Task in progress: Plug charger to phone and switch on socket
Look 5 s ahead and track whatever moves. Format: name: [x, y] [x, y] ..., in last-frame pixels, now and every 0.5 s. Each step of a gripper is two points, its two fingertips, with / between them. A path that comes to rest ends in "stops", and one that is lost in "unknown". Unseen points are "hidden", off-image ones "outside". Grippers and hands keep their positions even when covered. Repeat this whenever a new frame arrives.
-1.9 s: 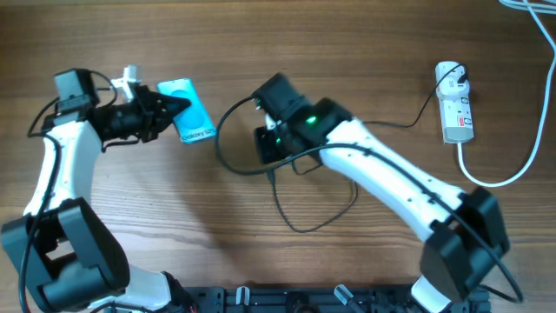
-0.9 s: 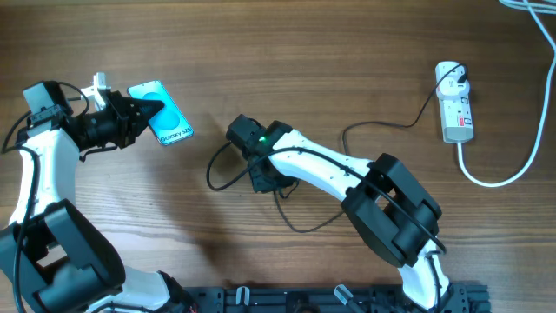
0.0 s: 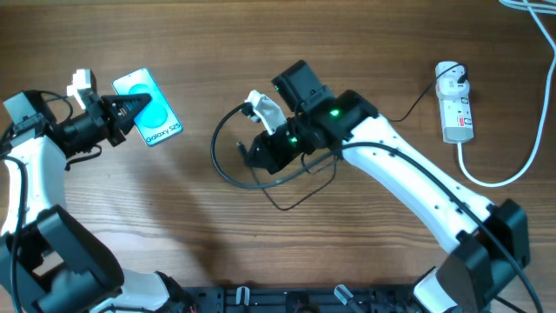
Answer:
blue Galaxy smartphone: [148, 107] [173, 109] [195, 111] [202, 112] [202, 112] [202, 110] [201, 110] [201, 110] [201, 110] [187, 111] [222, 162]
black charger cable: [335, 153] [330, 157] [325, 159] [321, 157] [321, 156] [321, 156] [321, 156] [321, 156] [321, 156] [347, 163] [370, 146]
robot's left gripper: [150, 99]/[150, 99] [177, 103]/[177, 102] [200, 103]/[200, 103] [206, 103]/[206, 103] [206, 103]/[206, 103] [205, 103]/[205, 103] [205, 103]/[205, 103] [205, 103]/[205, 103] [205, 103]/[205, 103] [189, 106]/[189, 106] [222, 159]/[222, 158]
robot's right gripper: [247, 163]/[248, 163] [226, 167]/[226, 167] [222, 184]/[222, 184] [219, 171]/[219, 171] [219, 170]/[219, 170] [219, 168]/[219, 168] [218, 167]/[218, 167] [218, 167]/[218, 167] [218, 167]/[218, 167] [271, 169]/[271, 169] [318, 134]/[319, 134]

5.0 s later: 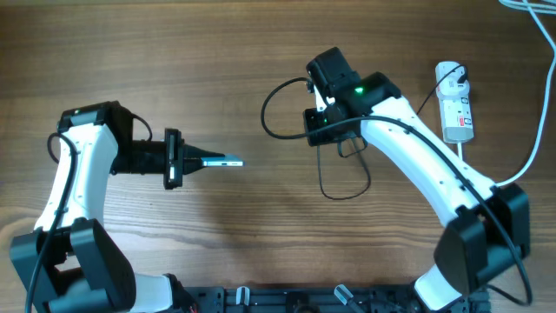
blue Galaxy smartphone: [222, 162] [223, 162] [223, 162] [223, 162] [223, 162] [220, 153] [217, 128] [221, 113] [226, 110] [233, 112] [234, 112]
black charger cable: [370, 146] [375, 148] [375, 148] [375, 148] [375, 148] [373, 147] [359, 155] [343, 162] [335, 163] stops
robot's left gripper: [222, 159]/[222, 158] [224, 160]/[224, 160] [224, 160]/[224, 160] [224, 160]/[224, 160] [224, 161]/[224, 161] [222, 149]/[222, 149] [216, 117]/[216, 116] [228, 103]/[228, 102] [229, 102]/[229, 101] [237, 104]/[237, 104] [237, 105]/[238, 104]
robot's right gripper: [318, 134]/[319, 134] [321, 150]/[321, 150] [322, 151]/[322, 151] [322, 151]/[322, 151] [322, 151]/[322, 151] [316, 136]/[317, 136] [294, 158]/[294, 158] [254, 177]/[255, 177] [242, 173]/[243, 173] stops

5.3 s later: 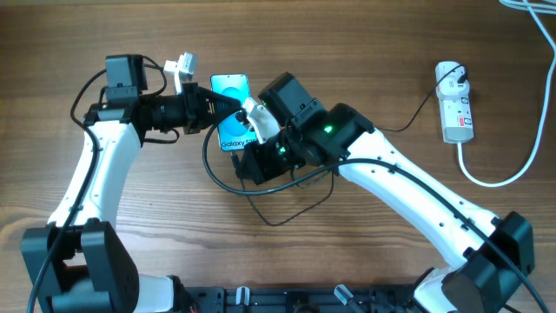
blue Galaxy smartphone: [234, 112] [233, 111] [232, 110] [231, 110] [229, 108] [228, 105] [226, 106] [224, 108] [226, 110] [208, 113] [156, 120]
black charger cable: [332, 162] [332, 161] [333, 161] [334, 161] [331, 159] [329, 157] [334, 157] [342, 154] [343, 152] [332, 156] [328, 150]
robot's left gripper: [237, 104]/[237, 104] [237, 104]/[237, 104] [236, 103]/[236, 103] [236, 103]/[236, 103] [233, 100]/[233, 100] [231, 98]/[232, 98] [229, 99]/[230, 99] [227, 102]/[227, 101] [227, 103]/[227, 103] [226, 103]/[226, 103] [156, 117]/[156, 116]
robot's right gripper: [239, 173]/[240, 173] [241, 171]/[241, 171] [244, 169]/[244, 169] [244, 168]/[245, 168] [240, 164]/[241, 163] [238, 162]/[238, 162] [243, 159]/[243, 159] [243, 152]/[243, 152] [251, 150]/[252, 150] [251, 143]/[251, 143] [227, 153]/[253, 142]

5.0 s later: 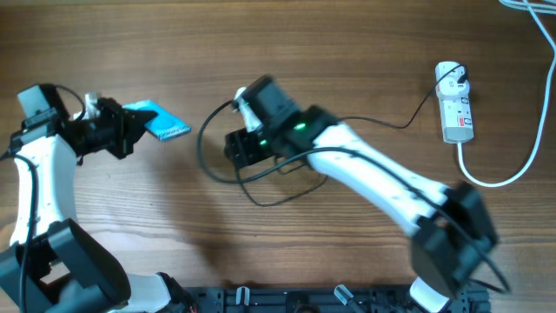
blue Galaxy smartphone: [156, 120] [154, 136] [154, 140] [154, 140] [154, 140] [158, 121] [191, 109] [198, 108] [203, 107] stops
black charger cable: [328, 150] [335, 155] [344, 160] [347, 161] [347, 161] [340, 161] [330, 162] [328, 160] stops
robot's left gripper: [156, 117]/[156, 116] [152, 135]/[152, 135] [151, 135]/[152, 135] [152, 136]/[152, 135] [151, 136]/[151, 136] [160, 118]/[160, 117] [194, 99]/[194, 99] [200, 99]/[200, 99] [206, 98]/[206, 98] stops
robot's right gripper: [227, 153]/[253, 142] [239, 165]/[245, 162] [279, 181]/[291, 176] [277, 173]/[282, 172] [279, 173]/[279, 173] [254, 170]/[254, 170] [230, 177]/[230, 177] [230, 168]/[230, 168] stops

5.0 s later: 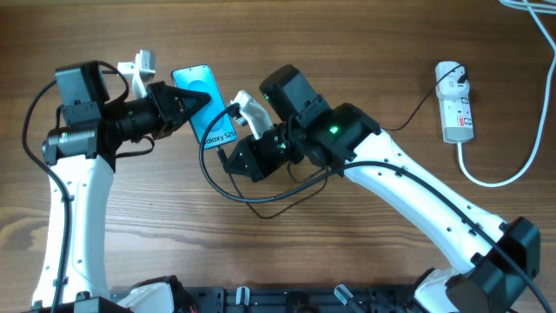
blue Galaxy smartphone: [204, 107] [204, 107] [203, 107] [203, 108] [202, 109] [201, 107] [205, 112] [208, 112] [220, 120] [240, 135] [249, 141]
black charger cable: [327, 159] [326, 159] [326, 160] [326, 160] [326, 160] [325, 159] [328, 162] [330, 162] [333, 162] [336, 165] [341, 165]
robot's left gripper: [206, 98]/[206, 98] [206, 98]/[207, 98] [206, 98]/[206, 97] [207, 102]/[207, 102] [206, 101]/[206, 101] [205, 99]/[205, 99] [209, 104]/[209, 104] [211, 102]/[212, 102] [211, 101]/[211, 101] [232, 126]/[232, 126] [251, 136]/[252, 136]
robot's right gripper: [227, 168]/[227, 168] [227, 167]/[227, 167] [225, 165]/[226, 165] [225, 168]/[225, 168] [224, 166]/[224, 165] [222, 163]/[222, 163] [220, 155]/[240, 146] [226, 171]/[237, 167] [223, 166]/[230, 163] [269, 141]/[307, 134] [289, 121]/[331, 114]

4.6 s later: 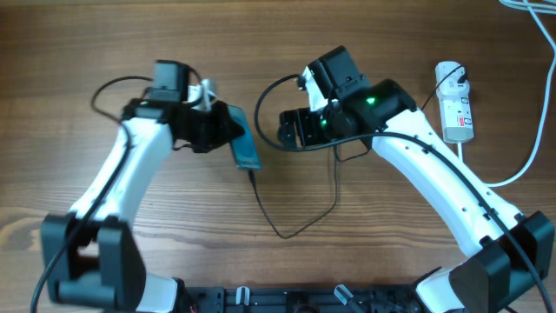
blue Galaxy smartphone: [242, 137] [250, 141] [249, 143] [253, 144] stops
robot's left gripper: [240, 131]/[240, 131] [250, 133]/[251, 133] [245, 139]/[251, 137] [242, 140]/[253, 136] [242, 140]/[253, 136] [213, 125]/[229, 118] [174, 132]/[206, 114] [153, 136]/[188, 120] stops
robot's right gripper: [280, 136]/[321, 129] [289, 121]/[331, 114] [289, 121]/[331, 113] [289, 121]/[331, 113] [289, 121]/[331, 113] [289, 121]/[331, 113] [289, 121]/[331, 113] [289, 121]/[331, 113] [285, 113]/[320, 106] [396, 42]/[440, 51] [472, 80]/[513, 105]

